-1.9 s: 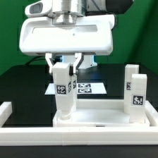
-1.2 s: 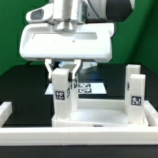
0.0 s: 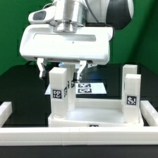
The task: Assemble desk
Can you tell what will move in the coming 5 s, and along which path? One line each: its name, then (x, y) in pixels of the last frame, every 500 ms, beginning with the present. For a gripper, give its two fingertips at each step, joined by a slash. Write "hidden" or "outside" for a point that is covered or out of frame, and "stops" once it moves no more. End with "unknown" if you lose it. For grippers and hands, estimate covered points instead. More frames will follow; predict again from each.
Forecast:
white desk leg: (59, 94) (59, 94) (59, 94) (60, 94) (61, 94) (62, 95) (67, 96) (64, 96) stops
white desk top with attached legs: (97, 113) (97, 113) (97, 113) (98, 113) (100, 114) (103, 114) (105, 114) (106, 115) stops
gripper: (48, 79)/(72, 81) (46, 79)/(74, 82) (43, 74)/(72, 74) (47, 79)/(75, 78) (51, 81)/(68, 81) (55, 81)/(64, 83) (64, 81)/(64, 84) (64, 80)/(63, 85) (58, 79)/(75, 85) (49, 82)/(73, 84) (56, 83)/(65, 85)

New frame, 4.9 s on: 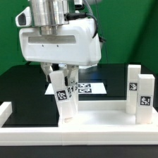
white desk leg: (63, 97) (67, 97) (71, 97) (71, 97) (71, 97) (71, 97) (68, 97) (67, 97) (69, 97) (70, 97) (72, 97)
gripper: (54, 82)/(67, 85) (59, 83)/(63, 86) (73, 85)/(68, 88) (75, 84)/(67, 89) (69, 84)/(78, 88) (60, 83)/(82, 85) (66, 83)/(73, 85) (73, 84)/(69, 87) (72, 83)/(80, 87) (62, 82)/(85, 84) (66, 81)/(81, 81)

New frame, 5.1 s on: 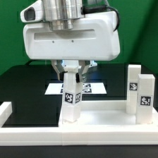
white desk leg: (72, 98) (70, 98) (69, 98) (69, 98) (69, 98) (69, 98) (69, 98) (70, 99) (70, 99) (69, 99) (65, 98)
gripper: (66, 81)/(78, 81) (64, 80)/(66, 83) (65, 81)/(67, 84) (60, 83)/(81, 86) (57, 87)/(85, 85) (63, 86)/(75, 86) (68, 85)/(68, 88) (61, 87)/(76, 90) (57, 88)/(85, 86) (63, 88)/(77, 87) (68, 84)/(71, 88)

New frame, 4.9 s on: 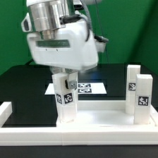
white desk leg: (65, 98) (67, 99) (69, 99) (69, 99) (69, 100) (69, 100) (69, 100) (70, 100) (70, 100) (67, 100) (69, 100)
gripper: (65, 85)/(71, 87) (70, 86)/(71, 90) (67, 87)/(86, 91) (53, 88)/(82, 87) (61, 88)/(72, 89) (63, 87)/(64, 90) (67, 87)/(74, 89) (62, 88)/(84, 89) (59, 90)/(81, 88) (64, 89)/(74, 90) (74, 87)/(73, 92)

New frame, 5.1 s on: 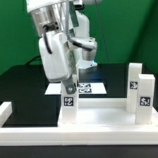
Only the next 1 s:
white desk leg: (69, 100) (66, 100) (65, 100)
white desk top with attached legs: (106, 114) (103, 114) (102, 115)
gripper: (74, 88)/(72, 92) (72, 87)/(67, 92) (77, 75)/(65, 84)

